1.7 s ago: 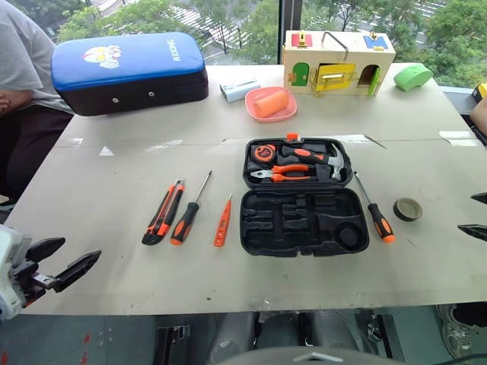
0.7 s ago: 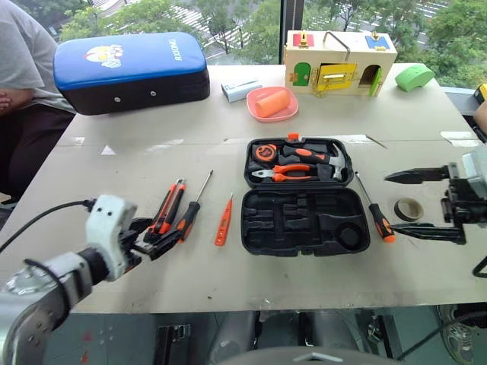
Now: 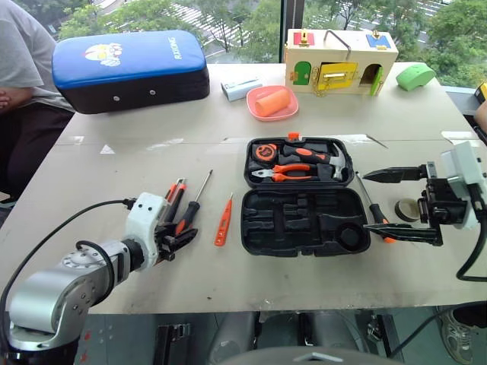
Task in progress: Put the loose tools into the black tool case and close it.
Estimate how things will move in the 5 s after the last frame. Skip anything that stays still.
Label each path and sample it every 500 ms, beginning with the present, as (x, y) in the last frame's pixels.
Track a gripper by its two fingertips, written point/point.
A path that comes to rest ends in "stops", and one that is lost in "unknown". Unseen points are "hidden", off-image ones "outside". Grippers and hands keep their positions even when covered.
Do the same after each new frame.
black and orange screwdriver: (190, 211) (213, 193) (251, 185) (295, 199) (295, 196) (294, 192) (295, 195) stops
left gripper: (180, 226)/(198, 230) (196, 202)/(208, 211) (226, 187)/(232, 201) (268, 194)/(270, 207) (271, 191)/(274, 203) (271, 187)/(274, 200) (271, 185)/(273, 202) (276, 184)/(278, 202) (288, 195)/(289, 200) (281, 181)/(280, 198) (280, 179)/(275, 214)
right gripper: (361, 177)/(362, 226) (357, 181)/(359, 231) (353, 186)/(355, 237) (354, 191)/(351, 238) (356, 191)/(351, 237) (357, 190)/(352, 236) (358, 188)/(352, 234) (358, 187)/(351, 231) (359, 187)/(350, 230) (394, 201)/(377, 236) (429, 224)/(399, 248)

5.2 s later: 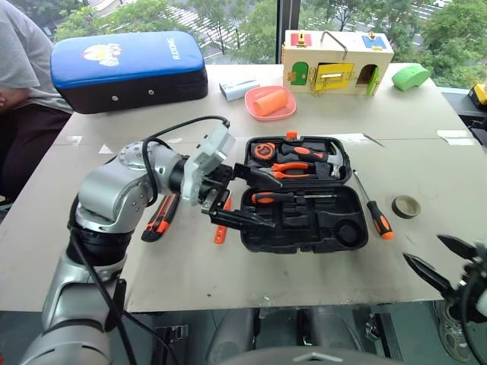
black and orange screwdriver: (374, 208) (378, 207) (376, 202) (330, 169) (323, 183) (317, 197) (314, 206) (312, 207) (314, 207) (320, 208) (318, 208)
left gripper: (282, 185)/(275, 225) (274, 187)/(269, 228) (271, 186)/(268, 226) (250, 198)/(248, 236) (245, 194)/(246, 231) (240, 189)/(244, 226) (236, 187)/(242, 223) (225, 189)/(235, 221) (185, 210)/(204, 236) (151, 241)/(182, 256) (202, 211)/(230, 218)
right gripper: (437, 235)/(403, 253) (409, 225)/(382, 232) (394, 220)/(377, 221) (358, 176)/(352, 194) (345, 178)/(342, 203) (331, 179)/(331, 211) (315, 183)/(314, 210) (305, 187)/(305, 202) (303, 185)/(307, 208) (309, 180)/(319, 230) (313, 181)/(316, 230)

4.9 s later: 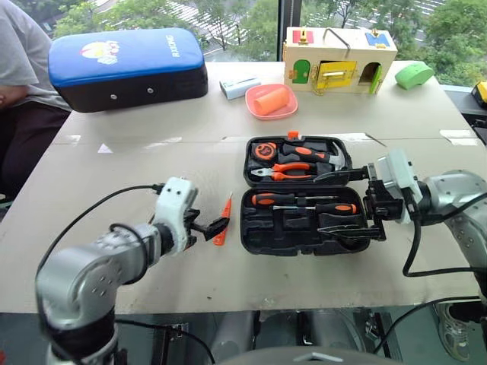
orange voltage tester pen: (224, 221) (225, 216) (219, 213) (215, 209) (249, 206) (275, 211) (279, 215) stops
left gripper: (200, 211)/(230, 218) (209, 209)/(231, 215) (214, 210)/(224, 215) (212, 206)/(219, 212) (243, 200)/(247, 211) (270, 205)/(270, 216) (274, 207)/(271, 219) (267, 205)/(264, 225) (277, 204)/(275, 217) (284, 209)/(283, 214) (283, 213)/(281, 217)
right gripper: (313, 180)/(317, 230) (313, 182)/(314, 232) (313, 184)/(312, 233) (313, 188)/(313, 238) (317, 200)/(320, 249) (322, 202)/(322, 250) (323, 200)/(321, 248) (323, 200)/(320, 248) (325, 200)/(321, 247) (327, 199)/(323, 246) (328, 195)/(323, 242)

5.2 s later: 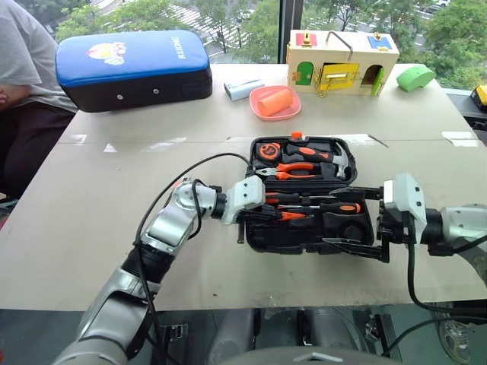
orange and black utility knife: (169, 210) (161, 214) (174, 208) (170, 207) (199, 214) (252, 227) (293, 240) stops
left gripper: (282, 213)/(281, 217) (184, 224)/(199, 239) (118, 232)/(153, 243) (151, 217)/(169, 225) (186, 217)/(198, 228) (235, 221)/(241, 240) (274, 227)/(275, 251) (278, 229)/(278, 246) (282, 231)/(282, 242) (285, 232)/(286, 238) (285, 226)/(283, 231)
right gripper: (328, 193)/(322, 240) (305, 185)/(306, 233) (298, 191)/(305, 240) (299, 192)/(303, 242) (313, 199)/(314, 248) (336, 209)/(334, 258) (354, 217)/(348, 266) (353, 217)/(347, 266) (351, 217)/(346, 266) (353, 218)/(348, 265) (364, 215)/(355, 260)

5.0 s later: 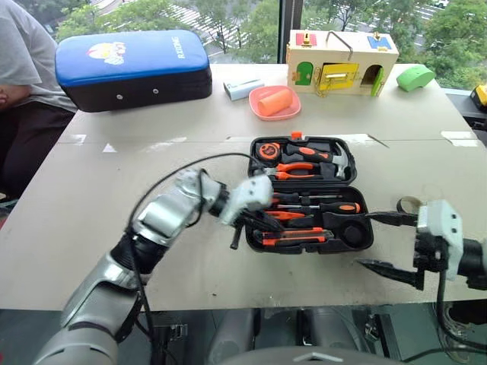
orange voltage tester pen: (282, 216) (282, 216) (282, 216) (281, 216) (278, 216) (282, 216) (282, 216) (282, 216) (281, 216) (276, 219) (275, 225)
orange and black utility knife: (294, 236) (294, 236) (294, 236) (293, 236) (292, 236) (294, 236) (294, 236) (294, 236) (295, 237) (289, 240) (288, 247)
black tape roll: (411, 208) (411, 208) (417, 208) (412, 208) (384, 216) (359, 233) (357, 233) (356, 234) (356, 236) (350, 238) (350, 245)
left gripper: (285, 226)/(283, 231) (272, 186)/(269, 224) (286, 184)/(284, 226) (296, 188)/(293, 231) (297, 208)/(291, 252) (300, 210)/(293, 254) (301, 205)/(296, 248) (272, 199)/(269, 227) (228, 200)/(228, 204) (238, 204)/(238, 209) (239, 214)/(239, 219)
right gripper: (364, 215)/(355, 260) (469, 234)/(442, 259) (438, 218)/(415, 235) (411, 209)/(393, 219) (379, 221)/(371, 228) (357, 236)/(350, 250) (353, 231)/(354, 267) (361, 206)/(362, 238) (366, 199)/(367, 206) (363, 208)/(365, 216) (364, 216)/(366, 224)

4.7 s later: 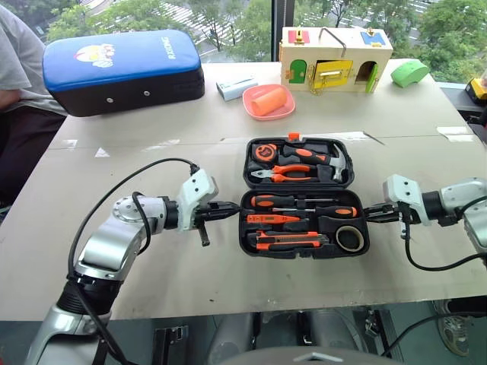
black and orange screwdriver: (292, 201) (292, 209) (292, 218) (292, 224) (294, 223) (293, 221) (293, 220) (292, 213) (286, 201) hidden hidden
black and orange screwdriver: (317, 211) (317, 219) (318, 228) (318, 235) (320, 234) (319, 232) (319, 230) (317, 224) (310, 212) hidden hidden
orange voltage tester pen: (275, 219) (275, 229) (274, 239) (274, 246) (276, 244) (276, 242) (276, 239) (274, 231) (268, 219) hidden hidden
orange and black utility knife: (288, 240) (288, 251) (288, 263) (288, 271) (289, 268) (289, 266) (289, 262) (286, 253) (279, 240) (275, 242) hidden
black tape roll: (349, 239) (351, 249) (353, 258) (355, 266) (355, 265) (355, 262) (356, 259) (353, 252) (343, 238) (336, 242) hidden
black tool case: (302, 198) (302, 207) (302, 216) (302, 223) (304, 222) (304, 220) (305, 216) (303, 204) (297, 190) (291, 212) (294, 222)
left gripper: (240, 205)/(240, 210) (238, 220)/(238, 225) (236, 235)/(236, 240) (225, 238)/(229, 246) (215, 195)/(227, 198) (238, 185)/(241, 190) (248, 179)/(248, 185) (248, 171)/(248, 176) (239, 160)/(241, 165) (220, 183)/(225, 213) (214, 180)/(218, 197)
right gripper: (363, 210)/(364, 217) (365, 220)/(367, 229) (367, 231)/(370, 240) (374, 229)/(375, 243) (380, 176)/(368, 195) (357, 176)/(354, 184) (350, 173)/(351, 178) (353, 166)/(353, 171) (358, 157)/(356, 163) (356, 195)/(359, 217) (354, 244)/(357, 260)

